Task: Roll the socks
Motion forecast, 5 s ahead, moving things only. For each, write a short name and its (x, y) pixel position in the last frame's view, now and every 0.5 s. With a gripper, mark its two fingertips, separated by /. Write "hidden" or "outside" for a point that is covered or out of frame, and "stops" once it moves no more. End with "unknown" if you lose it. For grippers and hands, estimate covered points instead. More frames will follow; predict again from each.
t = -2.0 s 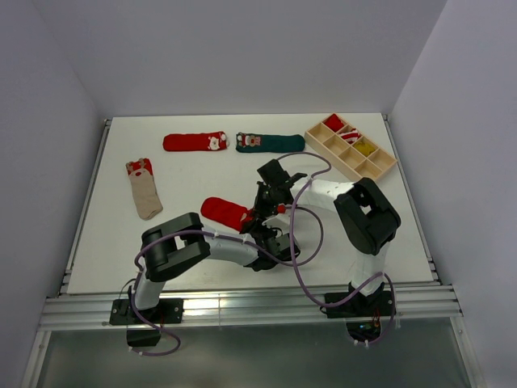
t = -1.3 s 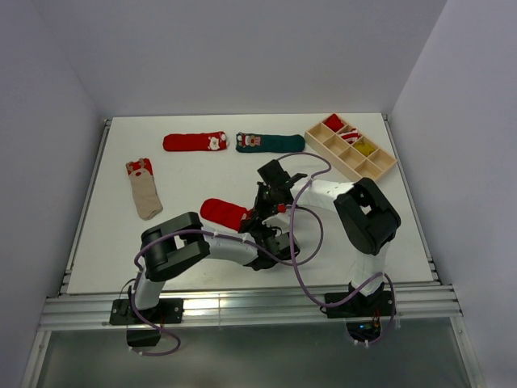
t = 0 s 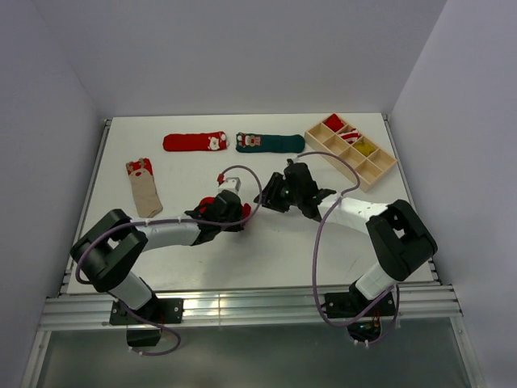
plain red sock: (225, 213) (225, 213) (226, 213) (227, 213) (228, 213) (230, 214) stops
robot's left gripper: (242, 221)/(244, 221) (241, 220)/(243, 219) (244, 221)/(245, 220) (245, 221)/(246, 220) (246, 221)/(248, 220) (245, 222)/(249, 219) (243, 218)/(258, 220) (245, 208)/(262, 212) (242, 223)/(257, 229) (246, 221)/(260, 229) (250, 221)/(263, 230)
robot's right gripper: (255, 200)/(263, 204) (248, 203)/(257, 209) (244, 211)/(253, 217) (243, 208)/(253, 213) (245, 210)/(252, 213) (250, 211)/(252, 212) (253, 211)/(255, 211) stops

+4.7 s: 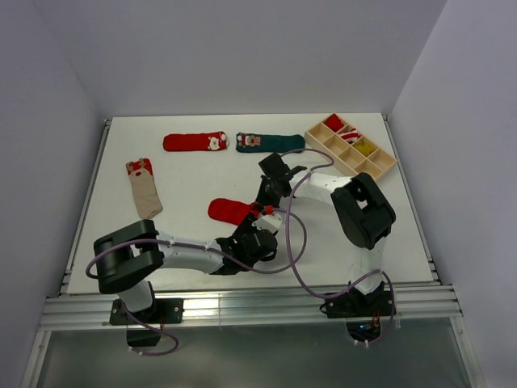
robot's left gripper: (247, 223)/(260, 232) (253, 218)/(265, 227) (250, 213)/(262, 222) (250, 218)/(256, 221) (251, 219)/(253, 220) (248, 220)/(250, 220) (240, 221)/(242, 221) (238, 223)/(240, 222) (240, 223)/(242, 223) (241, 224)/(243, 223) (230, 221)/(247, 220)
robot's right gripper: (255, 209)/(257, 210) (255, 209)/(257, 210) (255, 210)/(257, 210) (255, 210)/(257, 210) (254, 209)/(258, 211) (260, 186)/(271, 193) (253, 197)/(263, 204) (244, 204)/(255, 211) (242, 208)/(251, 214) (247, 212)/(247, 212) (248, 211)/(248, 211)

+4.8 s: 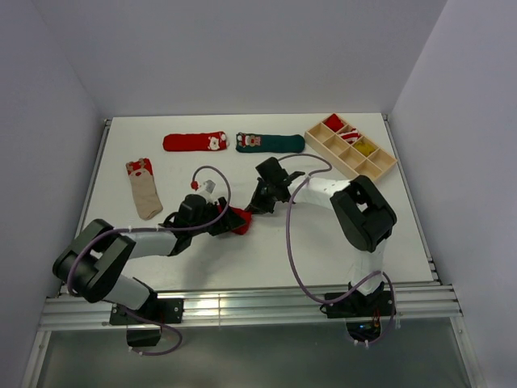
robot's left gripper: (233, 225)/(245, 221) (244, 217)/(265, 226) (240, 217)/(258, 227) (241, 221)/(252, 228) (245, 225)/(246, 226) (237, 225)/(239, 225) (233, 224)/(234, 223) (231, 225)/(232, 224) (232, 225)/(233, 225) (233, 226)/(234, 226) (228, 227)/(239, 221)
robot's right gripper: (248, 212)/(248, 212) (248, 210)/(248, 210) (248, 211)/(248, 211) (248, 210)/(248, 211) (248, 211)/(248, 211) (246, 203)/(255, 208) (244, 199)/(257, 208) (234, 208)/(248, 216) (228, 209)/(241, 216) (231, 215)/(238, 218) (239, 214)/(239, 214)

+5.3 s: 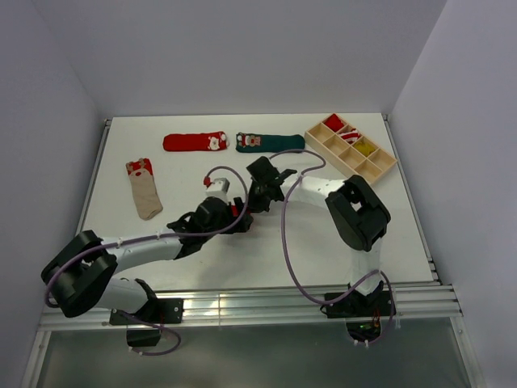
robot's left gripper: (233, 219)/(252, 219) (240, 218)/(259, 224) (241, 216)/(256, 221) (246, 218)/(253, 220) (244, 219)/(247, 220) (238, 221)/(240, 221) (234, 220)/(236, 220) (234, 221)/(235, 220) (234, 222)/(235, 221) (235, 223)/(237, 222) (229, 223)/(242, 217)
robot's right gripper: (247, 210)/(247, 210) (252, 208)/(252, 208) (252, 208)/(253, 208) (251, 209)/(252, 209) (251, 209)/(251, 209) (247, 206)/(258, 213) (245, 202)/(257, 210) (236, 204)/(247, 211) (234, 208)/(244, 213) (238, 210)/(238, 210) (243, 208)/(243, 208)

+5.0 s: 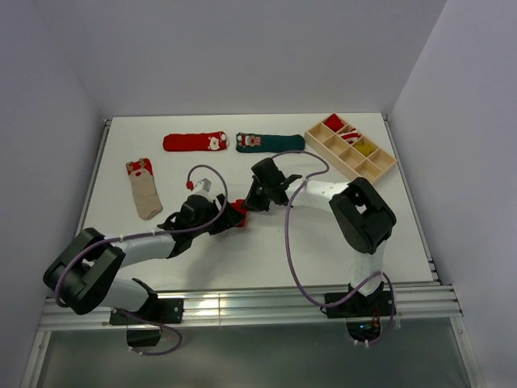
robot's left gripper: (229, 222)/(244, 217) (238, 216)/(256, 219) (236, 216)/(250, 219) (242, 219)/(245, 219) (231, 220)/(233, 220) (228, 222)/(230, 221) (231, 224)/(233, 223) (233, 224)/(234, 223) (227, 225)/(236, 221) (235, 216)/(252, 218) (232, 219)/(246, 221)
robot's right gripper: (244, 208)/(244, 208) (246, 210)/(246, 210) (246, 210)/(246, 210) (245, 210)/(246, 211) (239, 203)/(251, 209) (232, 202)/(244, 209) (228, 207)/(240, 213) (230, 210)/(238, 214) (237, 212)/(237, 212) stops

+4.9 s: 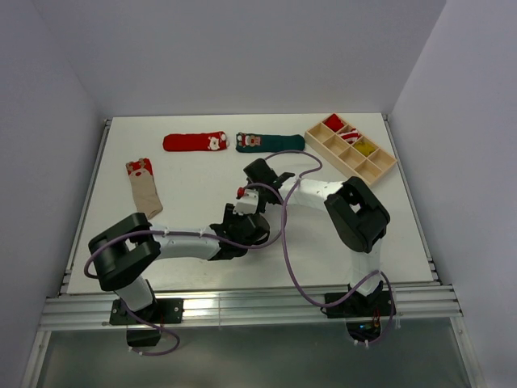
plain red sock: (234, 218) (235, 217) (234, 217) (233, 217) (233, 217) (232, 218) (231, 220) (232, 220) (235, 216) (261, 197) (324, 157)
robot's left gripper: (232, 219)/(246, 221) (238, 219)/(240, 219) (237, 221)/(237, 221) (232, 219)/(232, 219) (230, 220)/(231, 220) (230, 221)/(230, 221) (229, 223)/(230, 223) (230, 223)/(230, 223) (227, 227)/(232, 219) (204, 216)/(218, 205) (159, 183)/(185, 171)
robot's right gripper: (240, 212)/(241, 212) (241, 210)/(242, 210) (238, 207)/(249, 211) (235, 202)/(250, 209) (232, 206)/(248, 214) (225, 209)/(241, 216) (220, 214)/(237, 220) (224, 216)/(237, 220) (232, 218)/(233, 218) (259, 198)/(262, 198) (325, 154)/(328, 154)

